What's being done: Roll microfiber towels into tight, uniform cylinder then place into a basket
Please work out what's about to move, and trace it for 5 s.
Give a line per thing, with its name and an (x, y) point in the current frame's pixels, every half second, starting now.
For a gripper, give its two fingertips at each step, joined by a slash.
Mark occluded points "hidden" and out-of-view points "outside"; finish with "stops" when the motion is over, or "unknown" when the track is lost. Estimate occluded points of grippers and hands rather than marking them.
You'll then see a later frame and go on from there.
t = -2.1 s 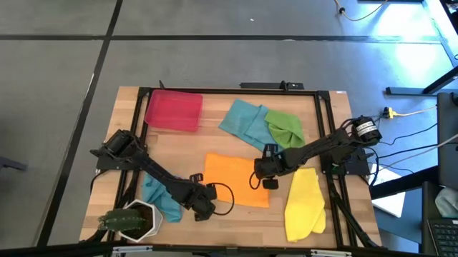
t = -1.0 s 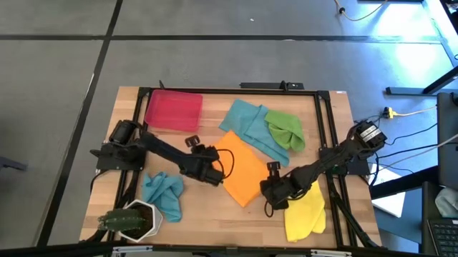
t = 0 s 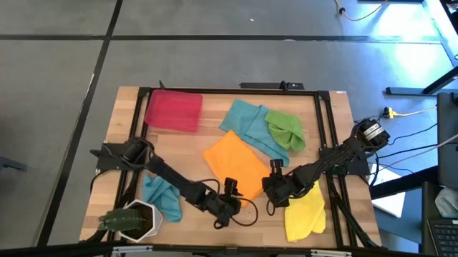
robot's left gripper: (242, 197)/(240, 207) (244, 197)/(241, 207) (245, 200)/(242, 207) (244, 202)/(241, 207) (242, 208)/(242, 208) (237, 208)/(237, 208) (239, 198)/(239, 198) (239, 193)/(239, 193) (236, 194)/(236, 194) (233, 192)/(233, 192) (232, 174)/(232, 174)
robot's right gripper: (268, 182)/(268, 182) (267, 181)/(267, 181) (267, 182)/(267, 181) (266, 181)/(266, 181) (266, 181)/(266, 180) (262, 193)/(262, 192) (258, 203)/(256, 193) (259, 195)/(258, 185) (262, 186)/(262, 183) (263, 186)/(263, 185) (265, 179)/(265, 179)

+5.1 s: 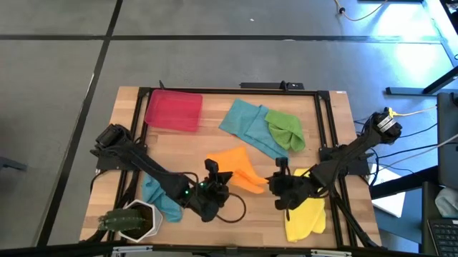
orange microfiber towel: (235, 169) (234, 170) (233, 171) (232, 171) (232, 171) (239, 171) (253, 185) (245, 193) (241, 178) (241, 163) (240, 169)
robot's left gripper: (232, 173)/(232, 173) (233, 173)/(233, 173) (233, 173)/(233, 173) (233, 173)/(233, 173) (233, 172)/(233, 172) (232, 163)/(232, 163) (229, 176)/(229, 176) (229, 177)/(229, 177) (223, 153)/(223, 153) (221, 137)/(221, 137) (223, 147)/(223, 147)
robot's right gripper: (265, 182)/(265, 180) (263, 190)/(263, 180) (251, 183)/(251, 172) (248, 192)/(246, 182) (252, 195)/(251, 193) (260, 174)/(260, 174) (271, 192)/(271, 191) (269, 183)/(269, 182) (259, 163)/(259, 162) (258, 142)/(258, 142) (259, 156)/(259, 156)

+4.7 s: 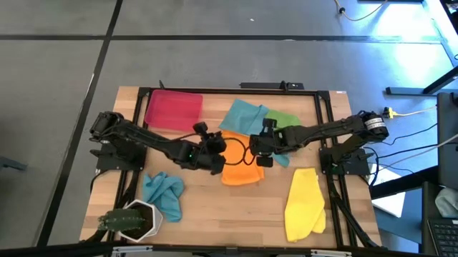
orange microfiber towel: (241, 158) (239, 176) (244, 194) (251, 191) (253, 180) (253, 182) (252, 185) (252, 187) stops
robot's left gripper: (221, 132)/(221, 132) (225, 164)/(225, 164) (223, 184)/(223, 184) (219, 168)/(219, 168) (224, 157)/(224, 157) (239, 152)/(240, 157) (242, 151)/(242, 159) (241, 164)/(241, 172) (249, 160)/(249, 168) (263, 164)/(261, 172) (261, 170)/(260, 175)
robot's right gripper: (258, 139)/(258, 139) (262, 174)/(262, 174) (269, 194)/(269, 194) (270, 174)/(270, 174) (266, 158)/(266, 157) (261, 168)/(261, 167) (263, 184)/(263, 183) (261, 196)/(261, 195) stops

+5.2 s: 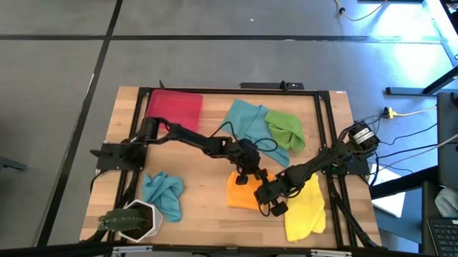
orange microfiber towel: (250, 188) (251, 185) (248, 181) (245, 178) (244, 175) (245, 174) (245, 176) (246, 178) stops
robot's left gripper: (261, 174)/(261, 175) (255, 170)/(255, 170) (247, 164)/(247, 164) (235, 161)/(235, 161) (226, 156)/(226, 156) (225, 171)/(225, 171) (223, 185)/(223, 185) (224, 180)/(223, 185) (223, 184)/(221, 189) (230, 190)/(229, 195) (230, 180)/(230, 185)
robot's right gripper: (261, 197)/(261, 197) (270, 185)/(270, 185) (268, 167)/(268, 167) (265, 161)/(265, 160) (260, 147)/(260, 146) (261, 162)/(261, 161) (261, 169)/(261, 169) (262, 178)/(261, 172) (268, 192)/(264, 181) (263, 187)/(260, 175) (254, 190)/(252, 180)

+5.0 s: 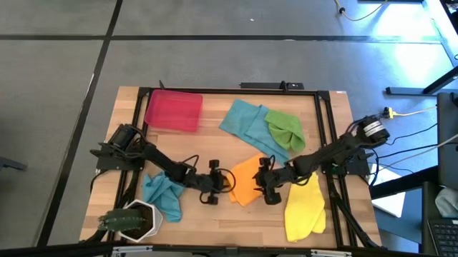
robot's left gripper: (230, 180)/(230, 185) (228, 166)/(229, 170) (224, 172)/(225, 177) (224, 164)/(225, 169) (226, 168)/(226, 173) (222, 195)/(222, 200) (235, 198)/(234, 203) (241, 198)/(240, 203) (242, 198)/(240, 203) (241, 202)/(240, 207) (246, 207)/(244, 212)
robot's right gripper: (254, 190)/(252, 180) (252, 190)/(251, 186) (251, 191)/(250, 185) (257, 192)/(256, 187) (266, 189)/(266, 188) (256, 175)/(256, 173) (255, 186)/(255, 184) (249, 204)/(249, 202) (246, 212)/(246, 210) (244, 214)/(244, 213) (246, 215)/(246, 214)

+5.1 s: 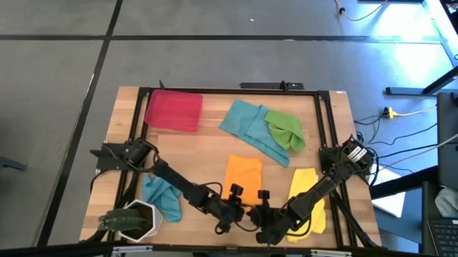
orange microfiber towel: (243, 181) (243, 181) (243, 181) (243, 180) (242, 180) (242, 179) (240, 179) (238, 183) (237, 189) stops
robot's left gripper: (246, 206)/(244, 211) (247, 201)/(246, 206) (247, 202)/(246, 207) (245, 201)/(244, 206) (243, 198)/(243, 203) (243, 200)/(242, 201) (240, 199)/(240, 199) (234, 206)/(234, 206) (233, 208)/(233, 208) (237, 210)/(237, 212) (237, 209)/(237, 212)

